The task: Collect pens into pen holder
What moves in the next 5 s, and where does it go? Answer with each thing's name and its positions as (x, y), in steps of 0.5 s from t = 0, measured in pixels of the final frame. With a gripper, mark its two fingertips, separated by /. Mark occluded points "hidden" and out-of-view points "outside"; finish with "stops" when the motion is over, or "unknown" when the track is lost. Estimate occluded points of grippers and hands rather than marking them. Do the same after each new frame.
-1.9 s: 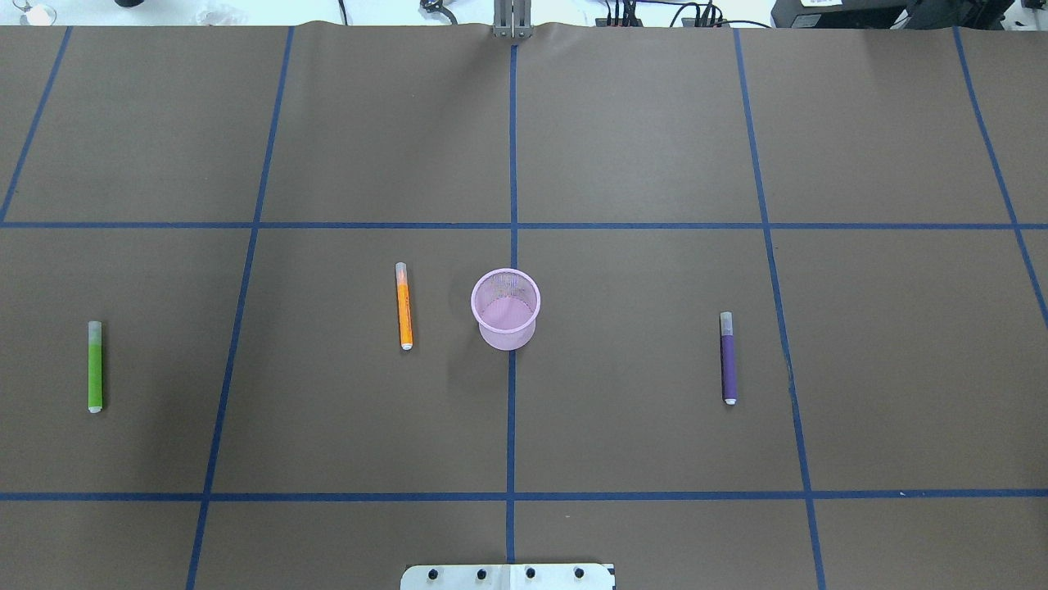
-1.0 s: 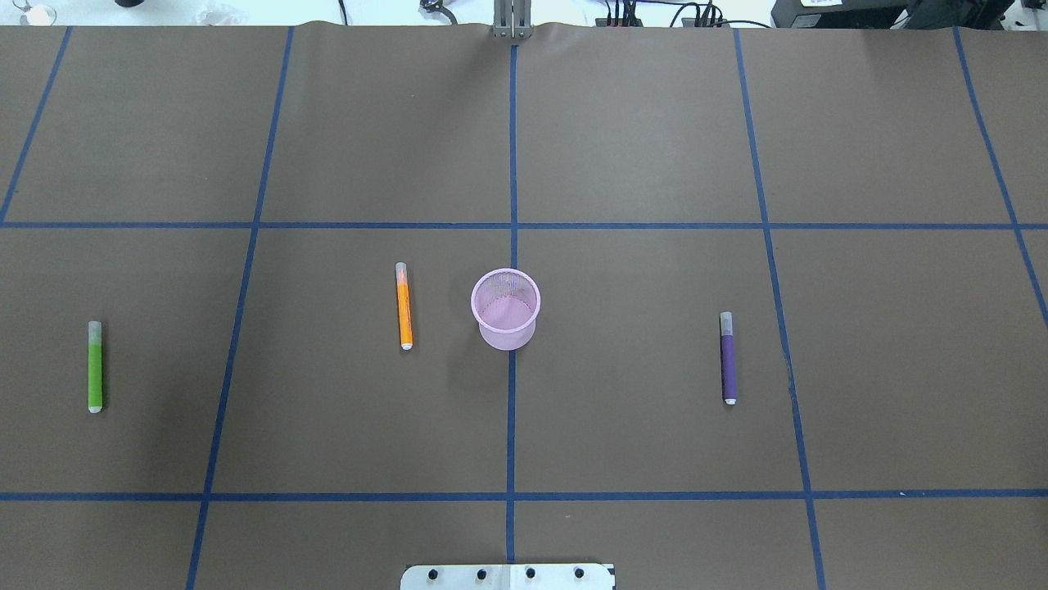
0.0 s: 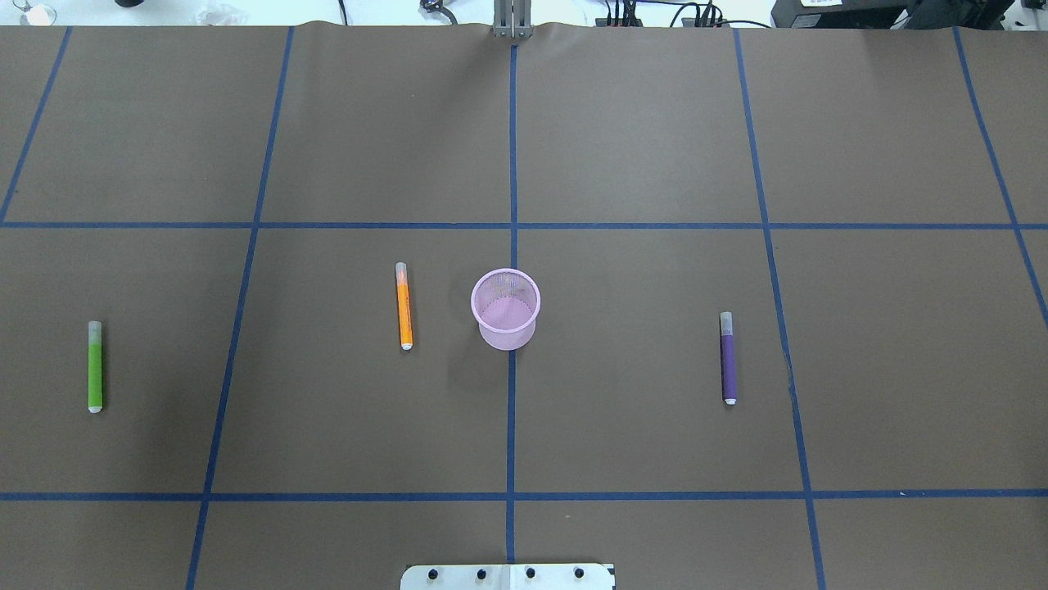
yellow pen: hidden hidden hidden (964, 114) (778, 119) (645, 181) (518, 250) (511, 263) (505, 278) (498, 300) (498, 300)
robot's right gripper: outside outside outside (960, 88)/(970, 84) (770, 98)/(779, 94) (589, 170)/(601, 166) (511, 233)/(523, 229) (505, 255)/(517, 251) (477, 267)/(519, 256) (492, 231)/(557, 222) (596, 167)/(661, 168)

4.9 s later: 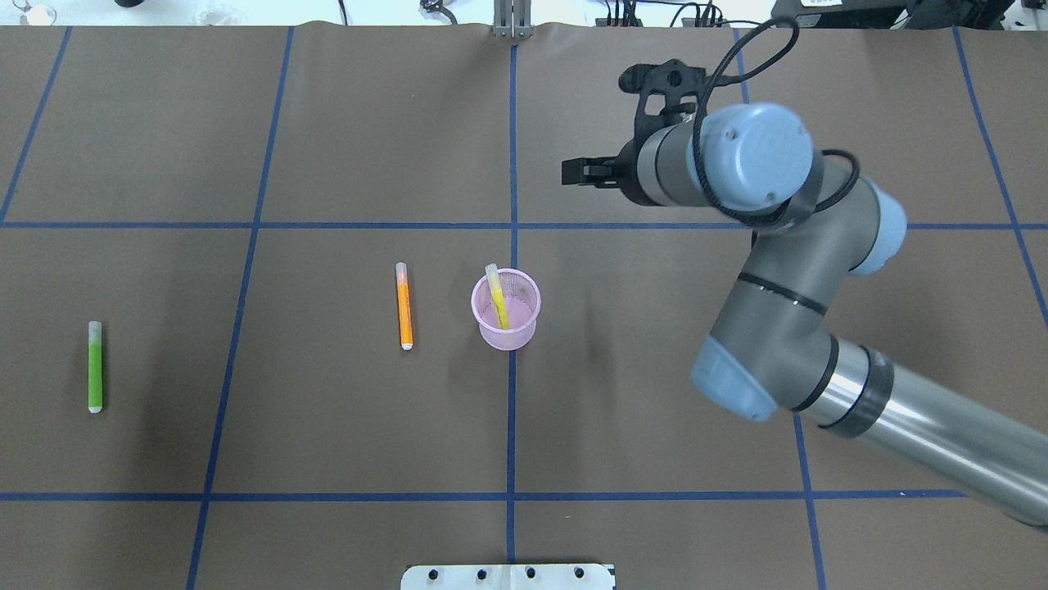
green pen: (95, 367) (95, 367) (95, 367) (94, 367) (85, 371) (105, 350) (192, 270) (299, 191) (405, 194) (456, 224) (491, 254)
robot's left gripper: outside outside/(46, 303) (41, 333)/(99, 330) (70, 340)/(107, 338) (87, 341)/(101, 341) (107, 324)/(118, 324) (200, 232)/(210, 234) (297, 142)/(307, 144) (423, 160)/(435, 164) (468, 196)/(480, 200) (508, 221)/(519, 226)
robot's right gripper: (579, 176)/(643, 176) (706, 139)/(768, 130) (815, 120)/(874, 106) (832, 119)/(890, 104) (833, 119)/(891, 104) (835, 121)/(893, 106) stops

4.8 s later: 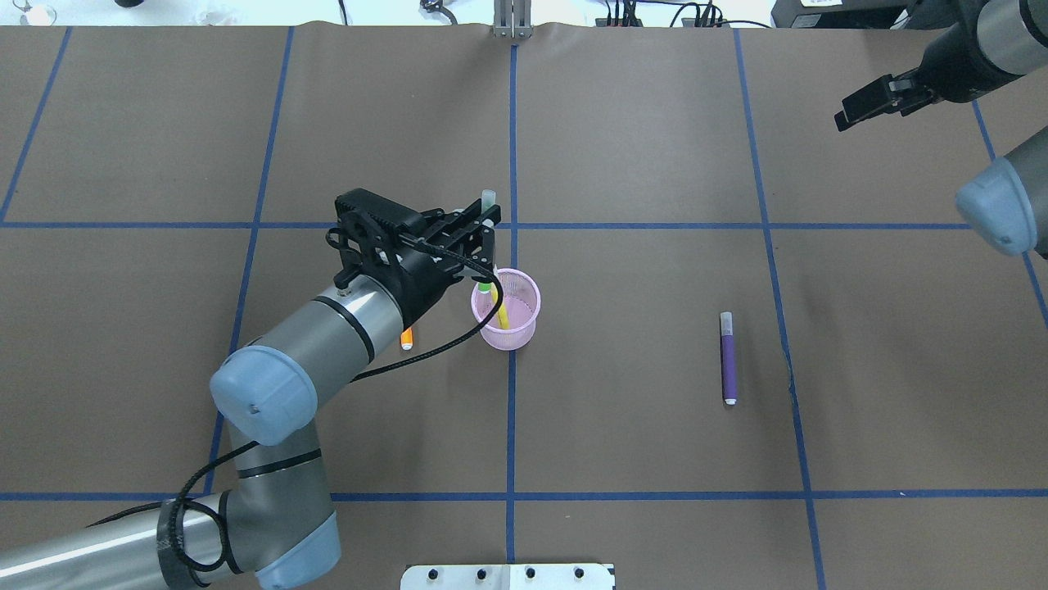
green pen: (486, 241) (497, 271) (508, 298) stops
purple pen: (729, 357) (729, 357) (729, 357) (729, 357) (729, 357) (729, 357) (729, 357) (729, 357) (729, 357) (728, 357) (710, 338)
robot's left gripper: (498, 212)/(509, 216) (512, 228)/(524, 233) (513, 229)/(567, 249) (469, 223)/(530, 247) (366, 212)/(428, 237) (231, 196)/(301, 208) (203, 192)/(276, 201) stops
robot's right gripper: (840, 123)/(899, 108) (840, 123)/(900, 108) (837, 117)/(897, 104) (814, 114)/(877, 112) (763, 147)/(827, 154) (727, 233)/(789, 241) (705, 305)/(765, 308) (713, 339)/(763, 339) (716, 345)/(748, 347) (718, 347)/(739, 348) (715, 341)/(726, 341)

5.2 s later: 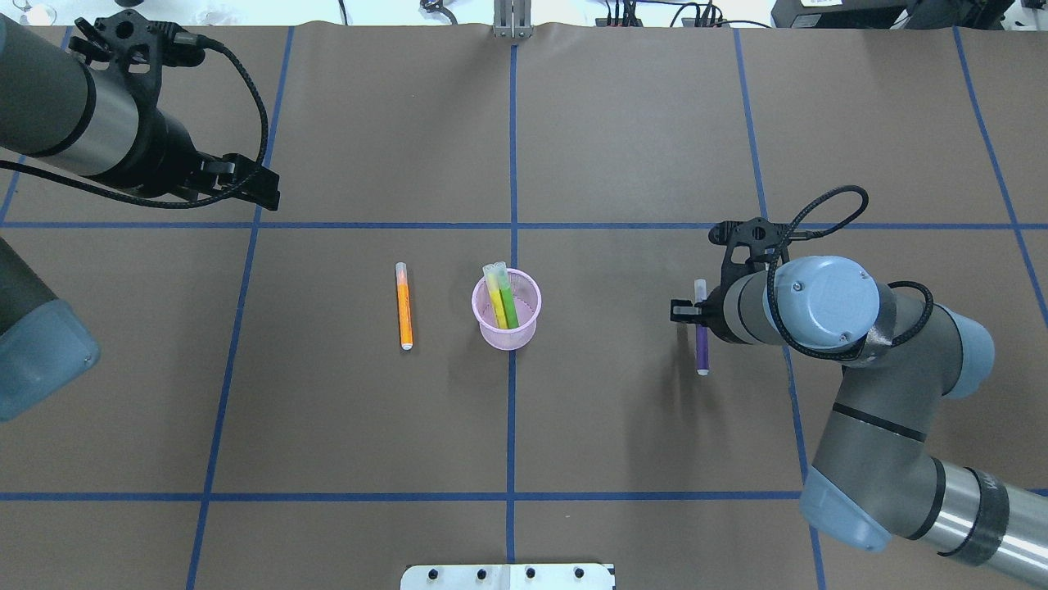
purple pen: (701, 328) (637, 239) (585, 233) (549, 242) (536, 256) (517, 292) (513, 300) stops
robot's left gripper: (202, 194)/(276, 202) (217, 203)/(289, 212) (225, 214)/(296, 224) (224, 216)/(295, 225) (223, 214)/(294, 223) (225, 212)/(296, 222) (271, 232)/(341, 244) (320, 257)/(387, 256) (355, 262)/(414, 257) (374, 284)/(417, 279) (384, 290)/(412, 287)
robot's right gripper: (694, 314)/(706, 314) (630, 221)/(642, 222) (577, 212)/(590, 214) (542, 229)/(556, 230) (532, 245)/(545, 246) (495, 246)/(549, 251) (525, 204)/(591, 215) (629, 135)/(697, 144) (750, 94)/(819, 94) (800, 89)/(868, 84) (806, 91)/(874, 86)

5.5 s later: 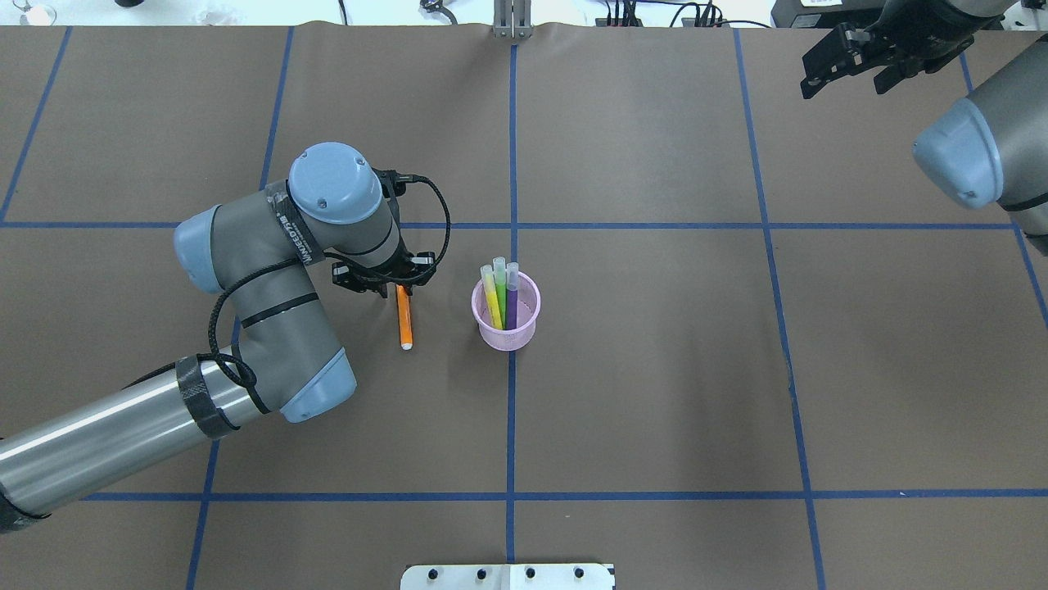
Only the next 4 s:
orange pen: (404, 306) (404, 306) (404, 306) (406, 300) (418, 277) (448, 250) (488, 220) (514, 216) (518, 238)
robot's left gripper: (388, 292)/(410, 290) (388, 292)/(411, 292) (390, 295)/(413, 294) (395, 295)/(409, 295) (410, 273)/(421, 272) (458, 219)/(470, 220) (501, 180)/(512, 183) (515, 200)/(526, 204) (521, 225)/(532, 230)

